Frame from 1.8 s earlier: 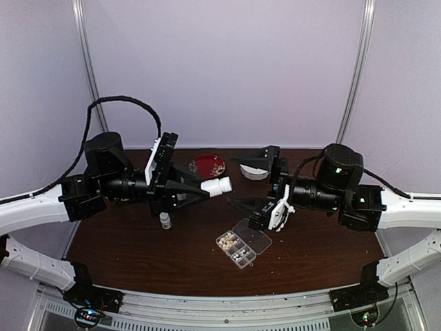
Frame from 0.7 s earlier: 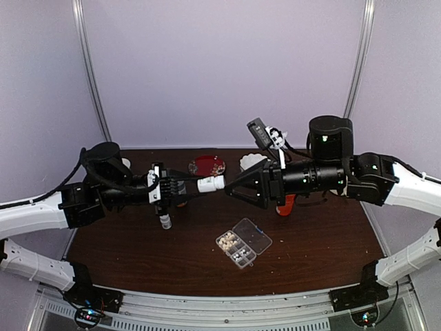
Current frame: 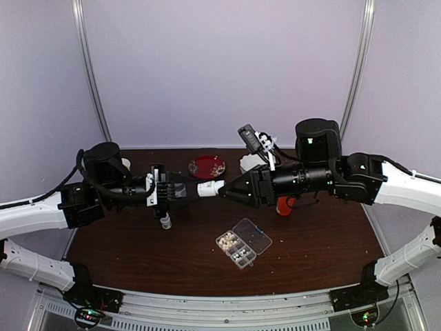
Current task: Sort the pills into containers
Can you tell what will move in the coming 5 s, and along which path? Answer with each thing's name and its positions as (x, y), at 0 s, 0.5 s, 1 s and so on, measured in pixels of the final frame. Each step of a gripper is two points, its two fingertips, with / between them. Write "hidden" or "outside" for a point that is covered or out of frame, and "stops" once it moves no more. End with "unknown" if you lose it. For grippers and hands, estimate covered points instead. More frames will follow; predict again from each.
white pill bottle: (209, 188) (209, 188) (213, 189) (222, 186) (230, 184) (223, 186) (226, 216) (231, 240) (238, 244) (242, 247) (244, 251)
white bottle cap: (220, 187) (219, 187) (225, 187) (234, 184) (242, 182) (256, 182) (265, 188) (271, 203) (270, 218) stops
robot's left gripper: (206, 183)/(206, 196) (205, 183)/(205, 196) (206, 184)/(206, 197) (218, 187)/(217, 196) (225, 184)/(224, 185) (217, 185)/(216, 187) (217, 213)/(219, 218) (228, 242)/(230, 248) (234, 244)/(237, 250) (238, 244)/(242, 249) (239, 251)/(243, 256)
robot's right gripper: (219, 192)/(226, 187) (217, 190)/(220, 188) (220, 192)/(222, 185) (234, 194)/(234, 182) (242, 187)/(242, 175) (253, 185)/(254, 172) (261, 195)/(264, 185) (269, 205)/(273, 199) (266, 222)/(270, 218) (266, 226)/(271, 223) (271, 221)/(275, 219)

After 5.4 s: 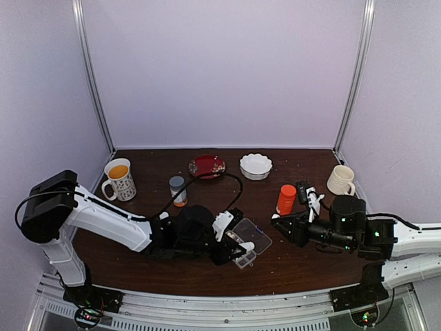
white bottle cap: (276, 218) (267, 230) (261, 236) (254, 241) (251, 243) (251, 245) (252, 249) (253, 251) (254, 250) (272, 234) (272, 235)
robot's right gripper: (273, 222)/(277, 219) (263, 237)/(267, 235) (258, 241)/(263, 238) (251, 245)/(256, 243) (248, 245)/(253, 243) (249, 251)/(254, 249) (250, 252)/(255, 249) (250, 257)/(255, 254) (250, 256)/(255, 253) (270, 238)/(275, 236) (271, 237)/(277, 236)

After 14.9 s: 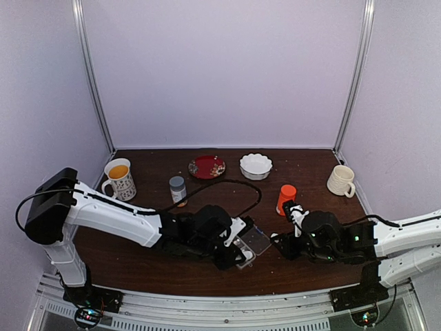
white pill bottle: (245, 254) (245, 254) (242, 257) (241, 258) (239, 260) stops
robot's left gripper: (240, 255)/(244, 260) (240, 254)/(245, 259) (238, 255)/(243, 260) (236, 258)/(241, 262) (235, 259)/(240, 264) (231, 261)/(236, 266) stops

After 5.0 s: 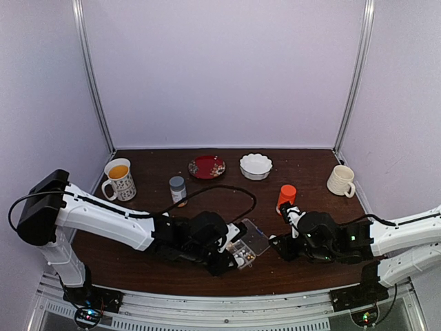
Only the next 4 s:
robot's left gripper: (231, 262)/(236, 266) (235, 259)/(240, 263) (233, 262)/(237, 267) (240, 261)/(245, 266) (236, 261)/(241, 265) (230, 260)/(235, 265) stops

